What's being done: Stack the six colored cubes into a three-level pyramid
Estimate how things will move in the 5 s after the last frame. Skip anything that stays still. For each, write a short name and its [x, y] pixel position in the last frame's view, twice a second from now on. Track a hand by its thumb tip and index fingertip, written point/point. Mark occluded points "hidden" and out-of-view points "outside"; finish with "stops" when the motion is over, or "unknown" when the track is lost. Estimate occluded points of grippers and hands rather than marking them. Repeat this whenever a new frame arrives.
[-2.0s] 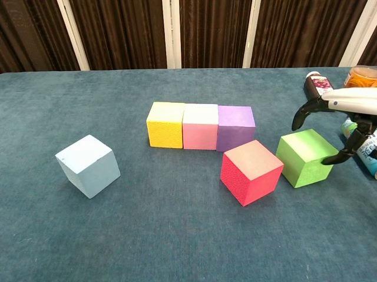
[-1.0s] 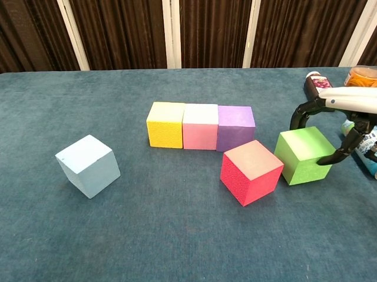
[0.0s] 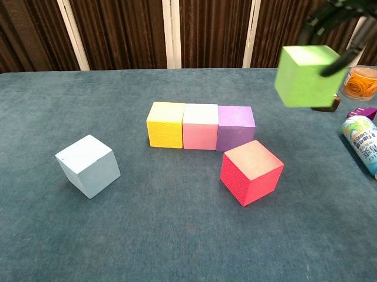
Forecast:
green cube: [310, 76] [253, 76] [232, 88] [227, 90] [222, 94] [221, 96] [221, 98] [219, 98] [218, 98] stops
right robot hand: [322, 73]/[302, 50] [256, 74]/[246, 51] [233, 88]/[228, 65] [229, 90]/[225, 67] [224, 93]/[220, 70] [223, 96]/[219, 73] [222, 98]/[218, 75] [221, 98]/[216, 75] [219, 98]/[215, 75] stops

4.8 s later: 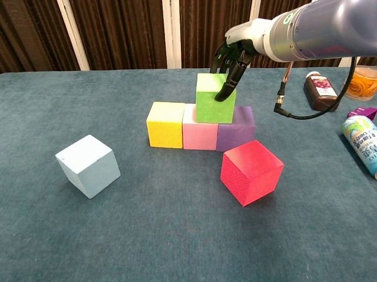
left robot hand: outside outside outside outside outside outside outside outside outside [19, 146]/[82, 102] [44, 167]/[104, 125]
right robot hand: [217, 99]/[213, 75] [218, 99]/[213, 75] [219, 99]/[214, 75] [218, 99]/[212, 74] [218, 102]/[211, 74] [220, 102]/[209, 64] [253, 84]/[238, 34] outside outside outside outside

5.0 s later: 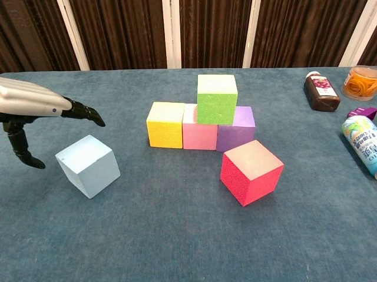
light blue cube: [89, 166] [89, 166] [89, 166] [88, 165] [87, 166] [87, 165] [87, 160] [80, 112] [119, 86] [142, 83] [152, 82]
left robot hand: [44, 167]/[104, 125] [62, 172]/[117, 133] [69, 171]/[118, 136] [64, 167]/[111, 132] [62, 174]/[113, 137] [63, 173]/[109, 144] [67, 164]/[105, 140] [63, 114]/[96, 87] [110, 87]/[131, 61] [137, 84]/[152, 59] [149, 83]/[159, 59]

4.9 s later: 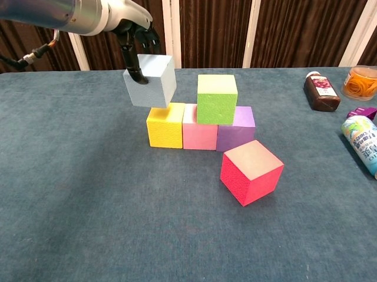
light blue cube: [150, 81] [158, 86] [163, 90] [167, 92] [170, 94] [173, 93] [176, 92] [177, 94] [178, 97] stops
left robot hand: [147, 82]/[158, 58] [156, 87]/[165, 62] [163, 91]/[170, 66] [167, 94]/[172, 69] [171, 96]/[175, 70] [174, 95]/[178, 69] [176, 95]/[181, 69] [178, 97]/[183, 70] [178, 99]/[184, 72] [178, 97]/[185, 70] [184, 81]/[194, 47]

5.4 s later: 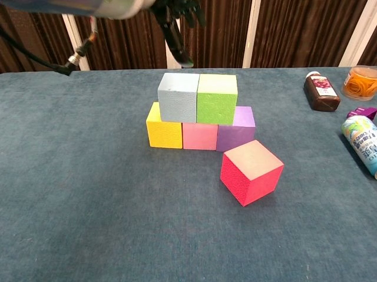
left robot hand: [190, 65]/[203, 25] [154, 21]/[165, 0] outside outside outside outside outside outside outside outside outside
right robot hand: outside outside outside [374, 180]/[330, 112] [350, 186]/[288, 117] [307, 177]/[253, 117] [284, 176]/[239, 124] [279, 179]/[239, 129] [281, 178]/[241, 129] [277, 179]/[237, 132] [272, 182]/[236, 141]

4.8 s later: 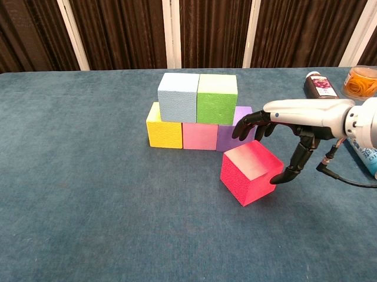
red cube: [251, 172] [251, 172] [251, 172] [251, 173] [258, 168] [290, 152] [360, 86] [300, 19] [248, 44] [226, 49] [214, 52]
right robot hand: [272, 182]/[233, 137] [273, 182]/[239, 145] [268, 183]/[236, 147] [265, 183]/[237, 150] [270, 178]/[244, 145] [303, 159]/[276, 126] [376, 88]/[352, 58] [304, 11]/[290, 0] [247, 39]/[242, 17] [222, 45]/[222, 22] [209, 48]/[212, 25]

